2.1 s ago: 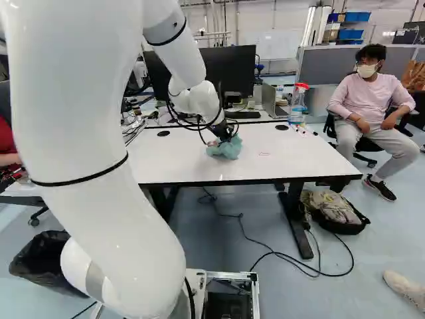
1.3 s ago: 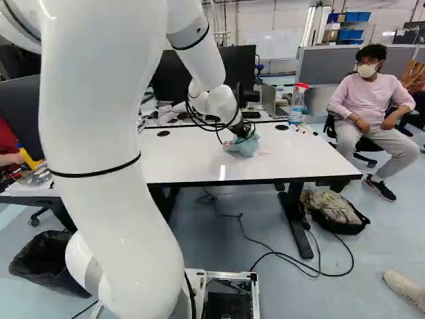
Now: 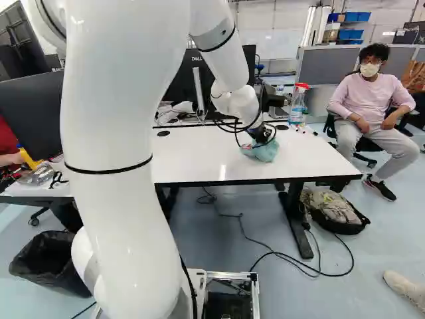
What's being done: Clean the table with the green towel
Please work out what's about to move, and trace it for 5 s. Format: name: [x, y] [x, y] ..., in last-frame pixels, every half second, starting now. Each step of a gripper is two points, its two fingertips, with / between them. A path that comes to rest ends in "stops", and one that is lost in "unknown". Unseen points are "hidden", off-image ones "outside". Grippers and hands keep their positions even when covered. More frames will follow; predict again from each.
green towel: [261, 150] [260, 153] [259, 154] [257, 152] [256, 148] [261, 148] [268, 152] [272, 156] [265, 157] [259, 154] [256, 149]
robot's right gripper: [265, 145]/[267, 145] [264, 149]/[265, 149] [263, 152]/[264, 152] [259, 150]/[261, 151] [258, 145]/[260, 146] [267, 145]/[269, 145] [276, 148]/[277, 149] [277, 154]/[279, 155] [268, 155]/[270, 155] [258, 152]/[260, 152] [257, 146]/[259, 147]

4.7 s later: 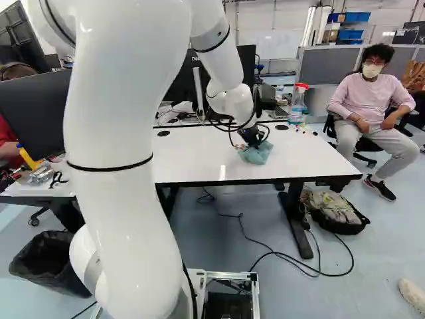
green towel: [256, 152] [256, 148] [264, 148] [271, 152] [270, 156] [261, 156] [259, 153] [256, 149] [248, 154] [240, 161] [236, 163]
robot's right gripper: [257, 149]/[259, 150] [259, 145]/[261, 145] [269, 145]/[271, 145] [276, 149]/[278, 149] [272, 153]/[274, 154] [262, 153]/[263, 154] [256, 149]/[258, 149] [257, 146]/[259, 147] [252, 149]/[254, 150] [241, 158]/[243, 158] [240, 159]/[242, 159]

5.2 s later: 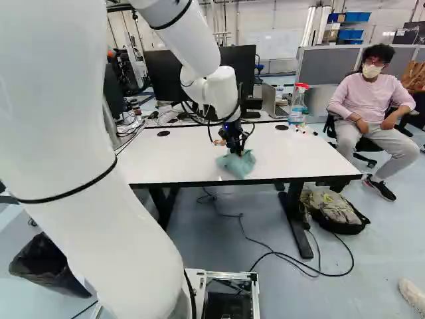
green towel: [236, 163] [244, 158] [258, 150] [265, 147] [266, 148] [266, 150] [265, 152] [264, 154] [264, 154] [265, 153] [267, 150]
robot's right gripper: [240, 158]/[242, 159] [249, 153]/[251, 153] [263, 144]/[264, 145] [270, 141]/[272, 142] [271, 142]/[272, 142] [270, 146]/[272, 146] [268, 149]/[270, 150] [267, 153]/[268, 154] [267, 153]/[268, 153] [266, 151]/[268, 151] [272, 148]/[273, 148]

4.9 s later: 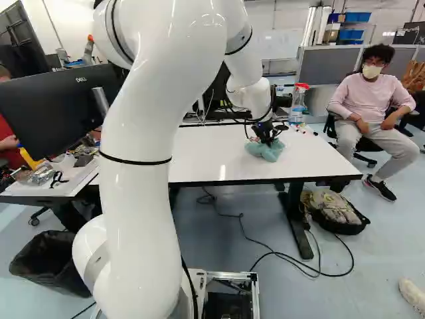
green towel: [266, 150] [274, 151] [274, 154] [269, 154] [270, 152] [271, 152] [272, 155] [272, 155] [268, 153] [263, 152] [258, 152]
robot's right gripper: [270, 148]/[271, 148] [279, 149]/[281, 149] [279, 154]/[281, 154] [269, 153]/[271, 154] [272, 149]/[273, 150] [281, 151]/[283, 151] [281, 155]/[283, 156] [272, 153]/[274, 153] [272, 149]/[274, 150] [267, 147]/[269, 147] [260, 146]/[262, 146]

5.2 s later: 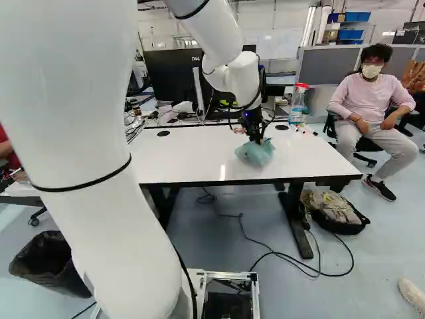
green towel: [256, 152] [254, 150] [247, 143] [239, 136] [231, 131] [222, 128] [217, 126] [214, 125] [215, 133] [216, 137] [216, 137]
robot's right gripper: [259, 146]/[261, 147] [258, 145]/[260, 146] [251, 138]/[253, 138] [243, 130]/[244, 130] [233, 126]/[235, 127] [225, 123]/[227, 123] [218, 121]/[219, 121] [216, 120]/[218, 120] [208, 119]/[225, 120] [205, 118]/[228, 119] [204, 119]/[227, 119]

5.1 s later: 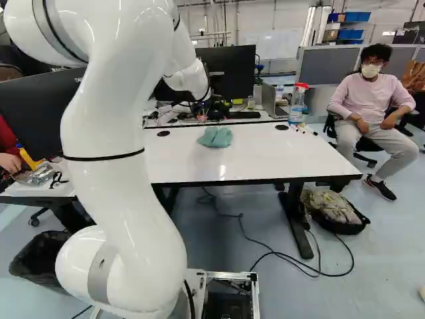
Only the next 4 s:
robot's right gripper: [204, 119]/[227, 119] [202, 121]/[226, 121] [199, 125]/[223, 125] [194, 131]/[220, 131] [189, 139]/[216, 139] [185, 146]/[213, 146] [183, 151]/[212, 151] stops

